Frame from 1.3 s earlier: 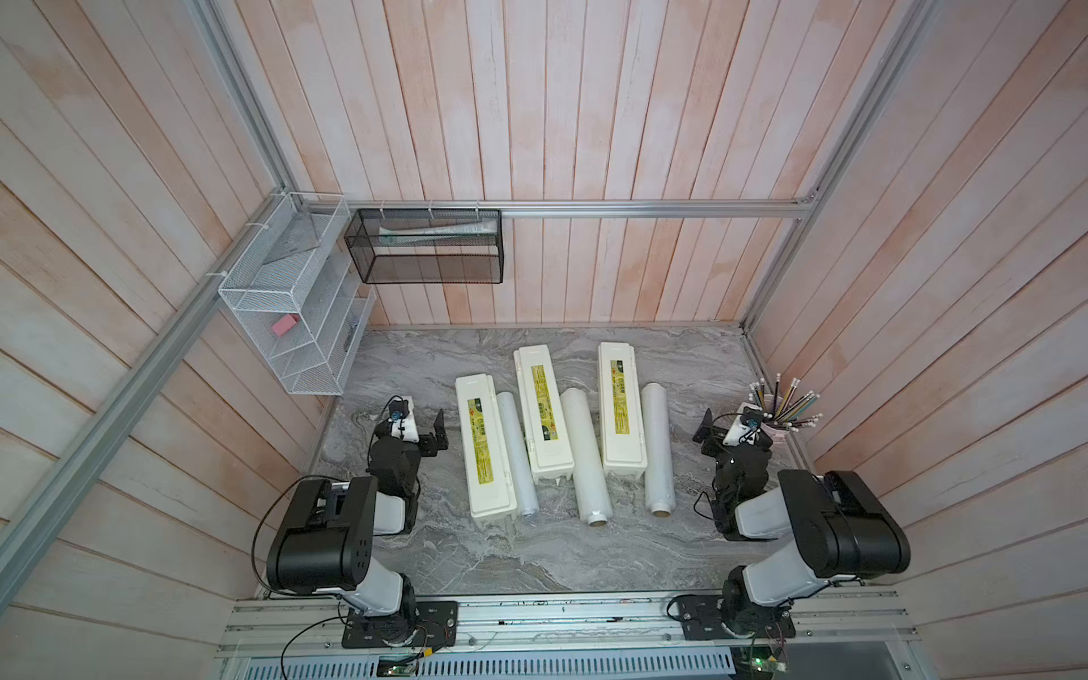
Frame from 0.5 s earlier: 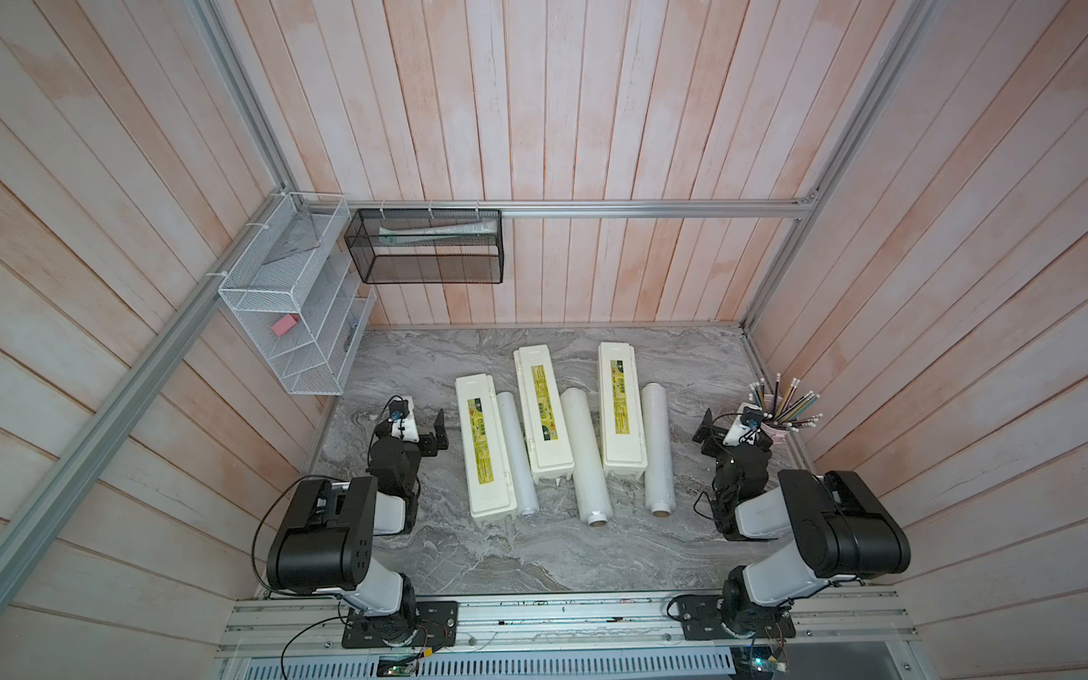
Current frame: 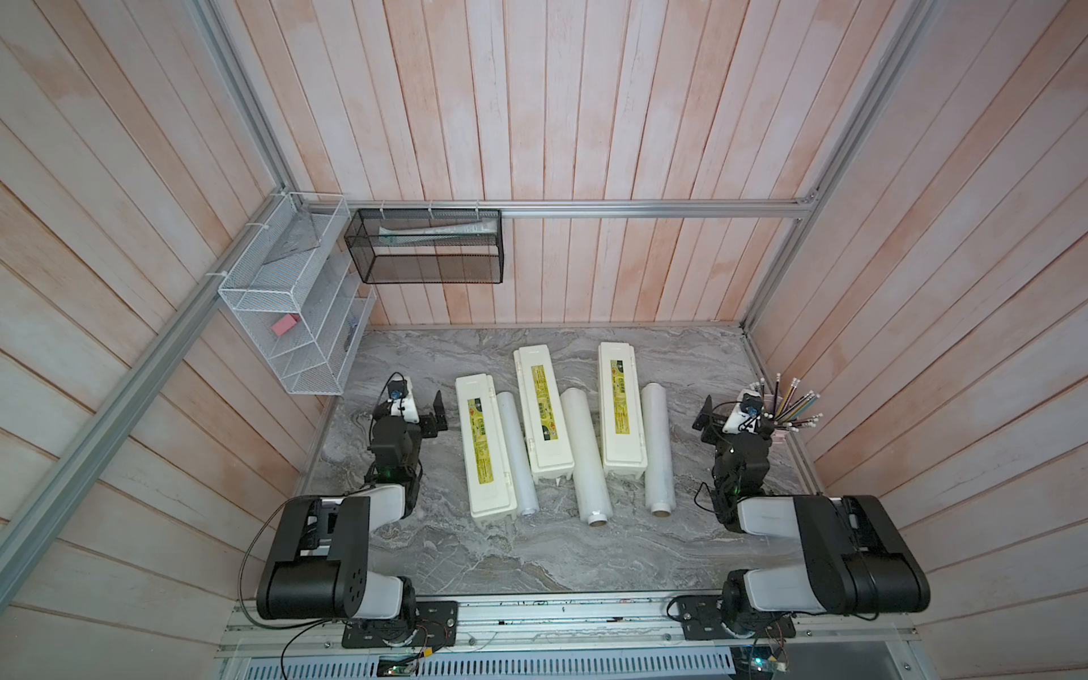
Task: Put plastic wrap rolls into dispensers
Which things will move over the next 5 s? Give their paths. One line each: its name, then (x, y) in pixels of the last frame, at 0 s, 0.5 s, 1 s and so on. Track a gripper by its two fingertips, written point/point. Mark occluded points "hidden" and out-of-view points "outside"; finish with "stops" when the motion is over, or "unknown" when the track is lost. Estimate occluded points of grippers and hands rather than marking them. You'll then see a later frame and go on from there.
cream dispenser lid with yellow label: (620, 405) (620, 405) (619, 405) (619, 405) (619, 406) (620, 408) (635, 391) (647, 377) stops
cream dispenser tray: (620, 411) (620, 411) (619, 411) (619, 411) (619, 413) (620, 415) (632, 397) (637, 382) stops
robot's left gripper: (396, 396)/(438, 393) (415, 376)/(458, 368) (477, 404)/(517, 406) (508, 418)/(547, 426) (520, 423)/(558, 434) (530, 423)/(566, 437) (564, 422)/(598, 445) (604, 417)/(636, 456) (612, 413)/(640, 453) (616, 412)/(644, 449) (619, 407)/(646, 442)
robot's right gripper: (710, 397)/(753, 408) (687, 370)/(730, 382) (620, 396)/(658, 402) (601, 407)/(638, 411) (601, 411)/(638, 414) (603, 414)/(639, 416) (614, 405)/(647, 411) (632, 371)/(660, 386) stops

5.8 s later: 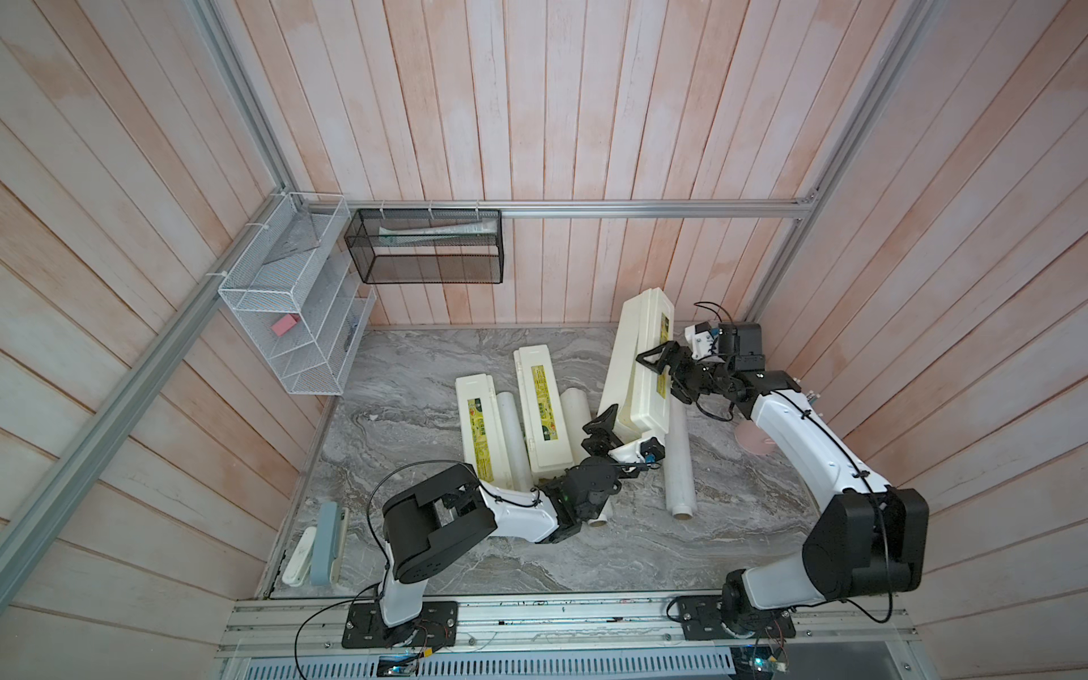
cream dispenser lid with yellow label: (656, 364) (669, 363) (694, 373) (718, 395) (726, 416) (717, 425) (704, 426) stops
cream dispenser tray: (634, 369) (632, 369) (632, 377) (637, 391) (635, 403) (632, 410) stops
robot's left gripper: (616, 406)/(642, 434) (614, 406)/(641, 434) (607, 407)/(636, 433) (619, 417)/(657, 438) (617, 428)/(656, 441) (616, 431)/(655, 440) (614, 439)/(656, 448) (615, 441)/(658, 453) (601, 404)/(641, 415) (590, 407)/(627, 415) (592, 405)/(628, 414)
robot's right gripper: (639, 358)/(657, 380) (655, 357)/(669, 380) (674, 359)/(688, 383) (700, 394)/(731, 413) (709, 412)/(745, 427) (693, 428)/(729, 438) (683, 428)/(719, 435) (684, 421)/(724, 430) (656, 420)/(687, 429) (653, 443)/(681, 451) (649, 451)/(677, 458)

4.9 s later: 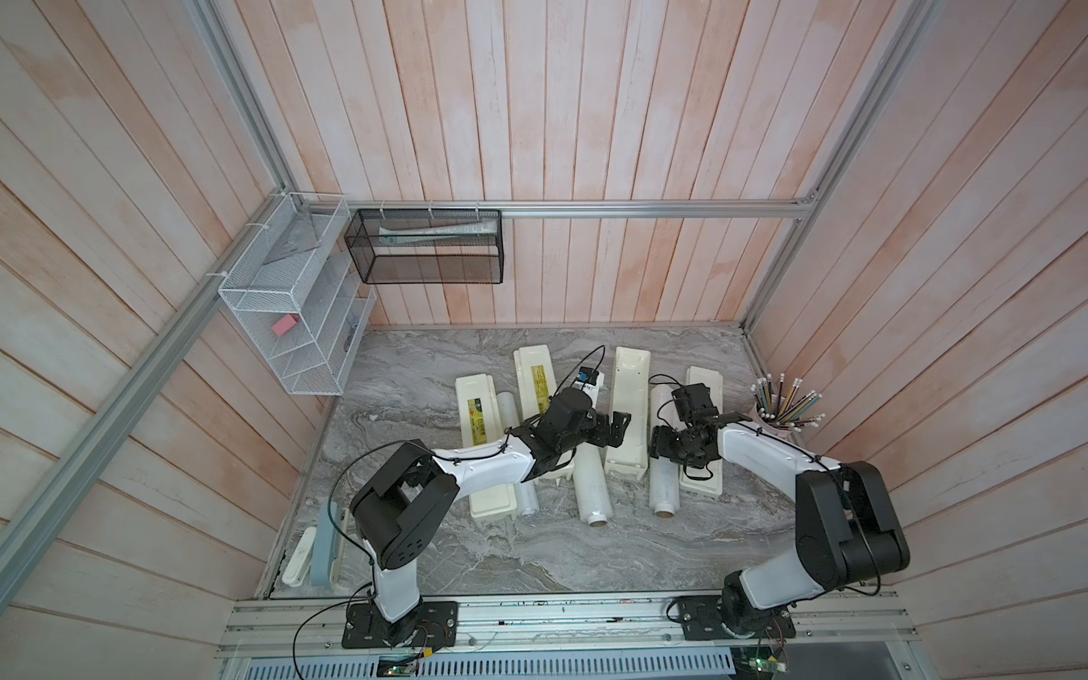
white plastic wrap roll: (665, 449) (663, 449) (678, 430) (694, 411) (675, 399) (657, 387) (639, 381) (635, 391) (631, 402) stops
robot's left gripper: (593, 407)/(629, 417) (594, 403)/(629, 410) (608, 410)/(640, 414) (615, 419)/(646, 420) (625, 434)/(656, 434) (591, 399)/(622, 399) (567, 408)/(600, 407) stops
robot's right gripper: (650, 449)/(678, 456) (650, 455)/(673, 462) (662, 437)/(686, 445) (676, 411)/(701, 420) (681, 394)/(706, 403) (659, 381)/(681, 390) (620, 382)/(641, 390) (618, 395)/(639, 403) (615, 406)/(636, 414) stops

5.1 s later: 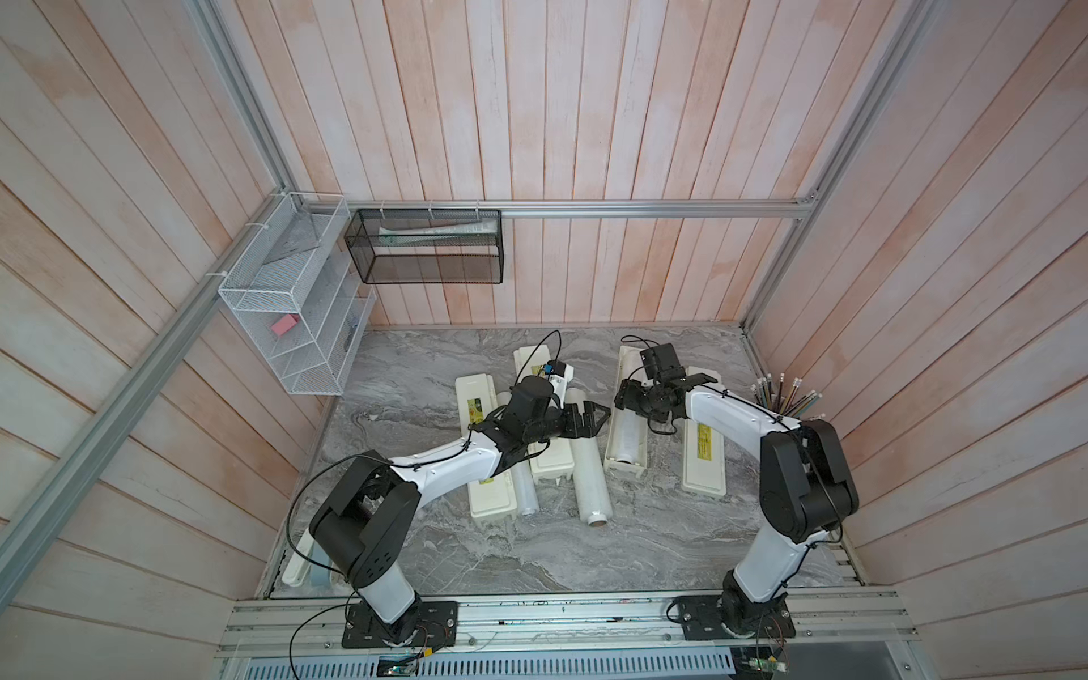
cream dispenser lid with yellow label: (704, 430) (704, 430) (704, 430) (704, 430) (704, 430) (702, 429) (690, 423) (695, 421) (695, 420) (697, 402) (681, 384)
robot's left gripper: (578, 411)/(610, 412) (584, 408)/(616, 409) (605, 396)/(633, 399) (610, 409)/(638, 411) (616, 419)/(644, 419) (618, 430)/(645, 430) (619, 435)/(646, 433) (629, 445)/(655, 442) (634, 451)/(662, 449) (633, 447)/(664, 445) (615, 417)/(645, 414)
robot's right gripper: (616, 399)/(642, 409) (624, 395)/(652, 403) (677, 417)/(711, 432) (684, 433)/(718, 448) (693, 435)/(728, 451) (674, 433)/(706, 444) (667, 428)/(703, 441) (673, 427)/(709, 443) (672, 428)/(708, 443) (678, 419)/(713, 432) (659, 395)/(694, 402)

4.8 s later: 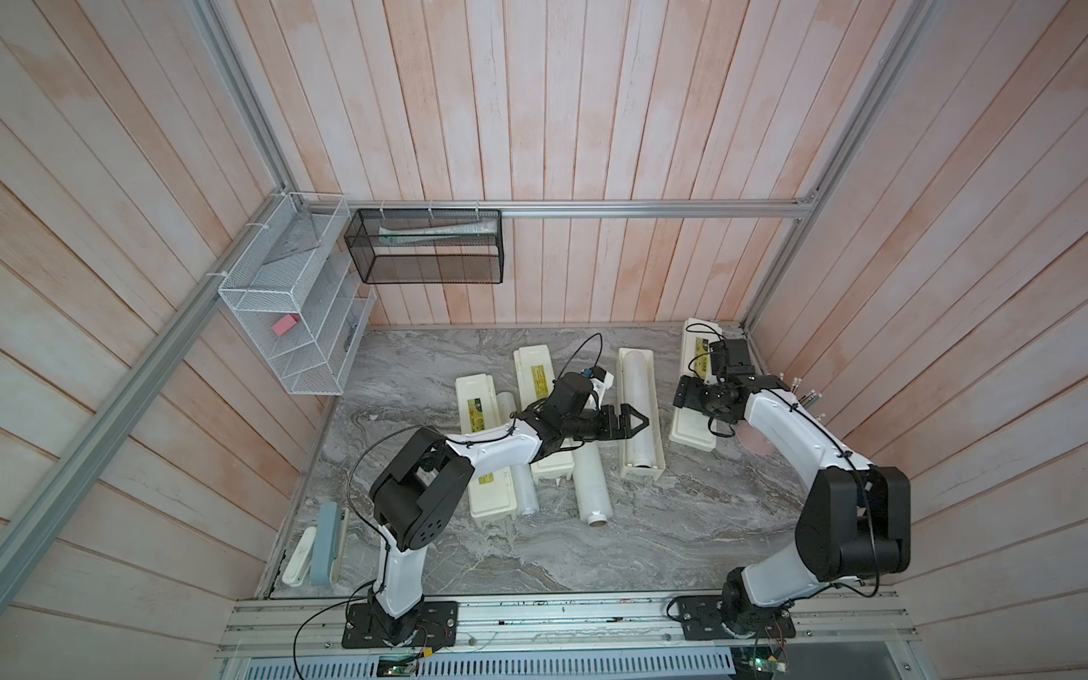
cream dispenser lid with yellow label: (699, 384) (655, 384) (643, 398) (642, 400) (641, 403) stops
robot's left gripper: (618, 425)/(648, 422) (609, 429)/(638, 427) (612, 449)/(641, 446) (616, 458)/(645, 455) (619, 461)/(649, 457) stops
robot's right gripper: (677, 396)/(712, 408) (638, 400)/(673, 405) (629, 412)/(662, 419) (627, 417)/(661, 424) (625, 418)/(660, 424) (625, 421)/(660, 428) (629, 423)/(665, 429) stops

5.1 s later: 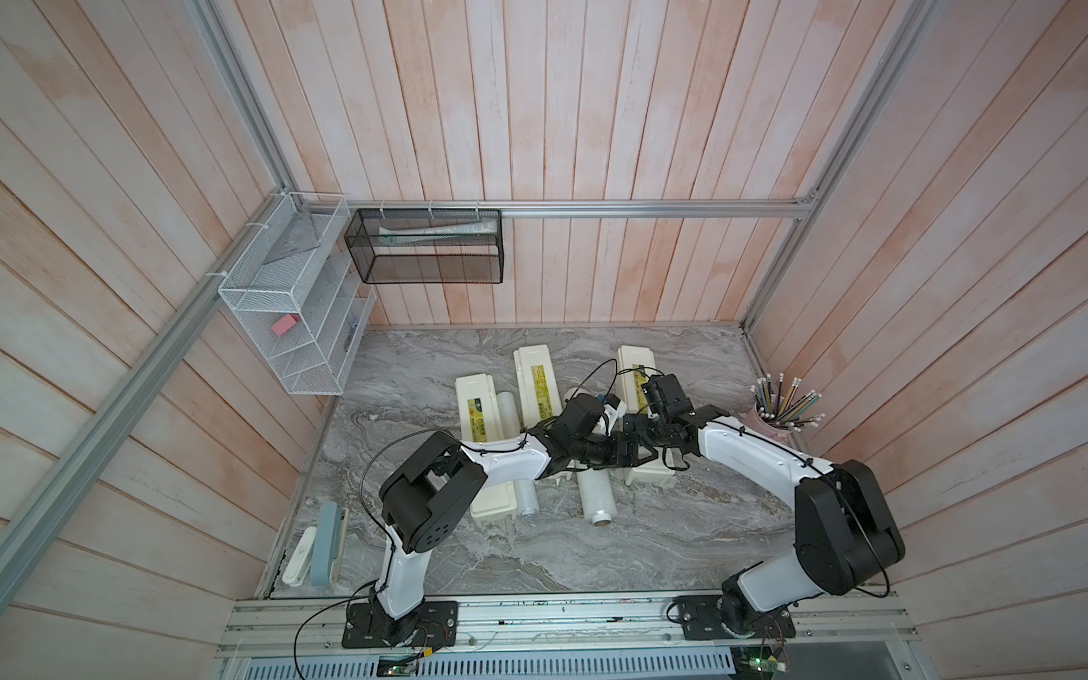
robot's right gripper: (626, 431)/(665, 432) (624, 431)/(663, 433) (625, 430)/(663, 433) (626, 430)/(665, 433) (624, 431)/(663, 434) (623, 430)/(662, 432) (623, 427)/(663, 429) (638, 411)/(677, 417) (658, 430)/(686, 442) (648, 436)/(666, 446) (646, 437)/(663, 446)

